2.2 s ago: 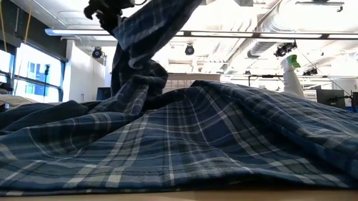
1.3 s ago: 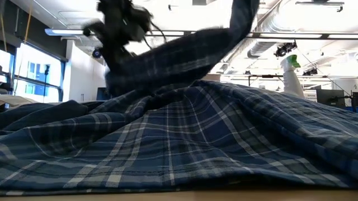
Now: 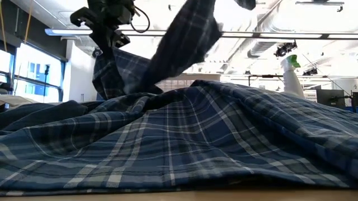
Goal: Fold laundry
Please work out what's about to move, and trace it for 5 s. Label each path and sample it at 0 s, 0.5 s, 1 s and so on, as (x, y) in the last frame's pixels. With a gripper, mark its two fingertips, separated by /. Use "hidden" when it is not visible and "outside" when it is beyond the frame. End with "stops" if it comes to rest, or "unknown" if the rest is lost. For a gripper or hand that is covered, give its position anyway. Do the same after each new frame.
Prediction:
robot's left gripper: (111, 58)/(111, 58) (117, 65)/(117, 65) (116, 67)/(116, 67) (116, 67)/(116, 67) (101, 56)/(101, 56) (125, 65)/(125, 65) (155, 94)/(155, 94) (141, 78)/(139, 76) (118, 80)/(120, 77) (108, 100)/(111, 97) (112, 110)/(119, 103)
robot's right gripper: (210, 1)/(210, 1) (245, 65)/(246, 66) outside/(198, 6) (202, 80)/(209, 87) (188, 73)/(188, 75) outside outside (206, 39)/(206, 39) (198, 45)/(198, 45) (191, 42)/(191, 42) (191, 42)/(191, 42)

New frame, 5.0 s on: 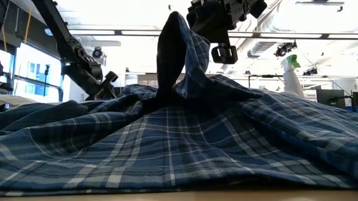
robot's left gripper: (112, 110)/(119, 103) (124, 90)/(125, 90) (134, 70)/(135, 70) (141, 74)/(141, 74) (128, 80)/(128, 80) (138, 84)/(138, 84) (146, 90)/(146, 90) (126, 91)/(129, 90) (104, 80)/(109, 75) (133, 81)/(127, 82) (130, 95)/(122, 97)
robot's right gripper: (191, 42)/(191, 42) (191, 33)/(191, 33) outside outside outside (204, 49)/(204, 49) (243, 48)/(243, 48) (258, 65)/(258, 65) (219, 27)/(219, 27) stops

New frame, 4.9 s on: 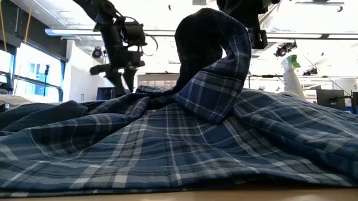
blue plaid shirt: (186, 131) (183, 132) (181, 132) (185, 131) (184, 132) (191, 126) (208, 122) (197, 132) stops
robot's left gripper: (132, 92)/(124, 94) (135, 97)/(134, 98) (127, 70)/(127, 70) (134, 86)/(134, 86) (147, 82)/(147, 82) (167, 96)/(167, 96) (178, 103)/(178, 103) (168, 95)/(168, 95) (150, 79)/(150, 79) (131, 63)/(132, 60) (106, 19)/(103, 13)
robot's right gripper: (218, 28)/(218, 28) (220, 25)/(220, 25) outside outside outside (264, 28)/(264, 28) outside (353, 62)/outside (259, 42)/(273, 54) (216, 3)/(225, 31) (55, 1)/(86, 34)

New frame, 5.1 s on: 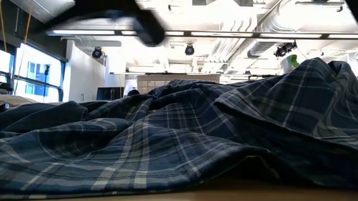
blue plaid shirt: (196, 132) (196, 132) (196, 132) (197, 135) (198, 138) (213, 130) (249, 104) (271, 92) (270, 95) (265, 92) (260, 88)
robot's left gripper: (101, 16)/(98, 9) (95, 14)/(91, 7) (96, 15)/(92, 8) (100, 23)/(97, 17) (101, 23)/(96, 16) (101, 23)/(96, 16) (115, 30)/(112, 24) (160, 61)/(159, 59) (159, 79)/(158, 79) (169, 95)/(166, 97) (167, 108)/(164, 109)
robot's right gripper: outside/(40, 33) outside/(19, 95) outside/(42, 119) (156, 157)/(176, 157) outside/(263, 50) (146, 177)/(184, 181) (270, 10)/(270, 10) outside outside (284, 21)/(284, 21) (249, 10)/(249, 10)

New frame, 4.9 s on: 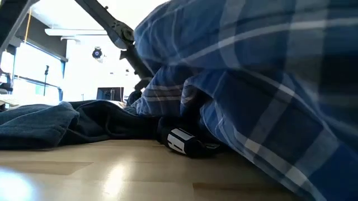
blue plaid shirt: (260, 88) (258, 87) (258, 87) (260, 88) (260, 95) (260, 103) (255, 106) (260, 114) (256, 112) (252, 109) (252, 111)
black garment with white lettering: (196, 137) (196, 137) (196, 137) (196, 137) (196, 137) (196, 137) (196, 137) (198, 138) (207, 140) (215, 141) (215, 141)
robot's left gripper: (170, 101)/(167, 104) (166, 87)/(166, 87) (163, 71)/(163, 71) (165, 108)/(162, 111) (166, 97)/(166, 97) (148, 37)/(148, 37) (134, 22)/(134, 22) (135, 18)/(135, 18) (136, 19)/(136, 19) (134, 37)/(134, 37) (131, 74)/(133, 72)
robot's right gripper: (254, 9)/(254, 9) (238, 10)/(238, 10) (256, 10)/(256, 10) outside outside outside outside outside outside outside outside

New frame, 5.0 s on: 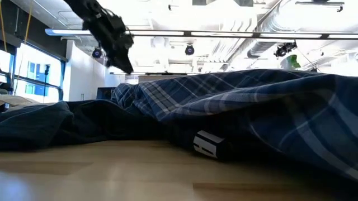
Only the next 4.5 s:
blue plaid shirt: (252, 111) (251, 112) (251, 112) (251, 112) (256, 114) (260, 120) (263, 127) (263, 127) (262, 128) (260, 129)
black garment with white lettering: (215, 141) (215, 141) (215, 141) (215, 141) (214, 141) (204, 140) (190, 138) stops
robot's left gripper: (131, 74)/(133, 72) (113, 90)/(116, 88) (109, 95)/(109, 93) (123, 100)/(122, 100) (142, 54)/(142, 54) (148, 46)/(148, 46) (131, 76)/(131, 77) (132, 56)/(134, 55) (140, 4)/outside outside
robot's right gripper: outside (340, 18)/outside (333, 25)/(355, 35) (332, 26)/(354, 35) (327, 26)/(348, 35) (318, 24)/(338, 34) (297, 23)/(314, 35) (310, 48)/(321, 55) outside outside

